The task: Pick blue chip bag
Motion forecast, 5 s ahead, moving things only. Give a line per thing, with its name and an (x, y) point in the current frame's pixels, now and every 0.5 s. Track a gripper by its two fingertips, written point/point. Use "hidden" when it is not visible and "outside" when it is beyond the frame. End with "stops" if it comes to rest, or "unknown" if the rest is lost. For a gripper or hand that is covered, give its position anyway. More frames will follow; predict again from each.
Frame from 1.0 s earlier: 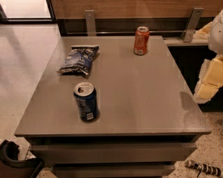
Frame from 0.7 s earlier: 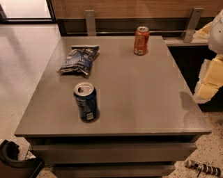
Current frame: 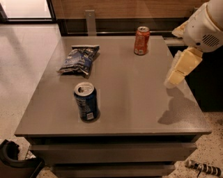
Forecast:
blue chip bag: (79, 60) (79, 60) (79, 60) (79, 60) (79, 60) (79, 60) (78, 61) (76, 62) (74, 60) stops
robot gripper: (168, 86)/(173, 33) (134, 67)/(145, 23) (117, 59)/(130, 19) (109, 60)/(123, 24) (92, 62)/(106, 34) (83, 65)/(96, 38) (76, 68)/(89, 41) (74, 69)/(81, 51) (74, 65)/(77, 58) stops

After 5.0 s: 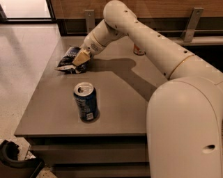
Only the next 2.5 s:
blue chip bag: (74, 60) (74, 60) (74, 60) (74, 58) (75, 48) (76, 40)
robot gripper: (74, 64)/(77, 58) (74, 64)/(77, 58) (74, 64)/(77, 58) (75, 61)/(78, 55) (76, 50)/(79, 44) (77, 42)/(79, 37)

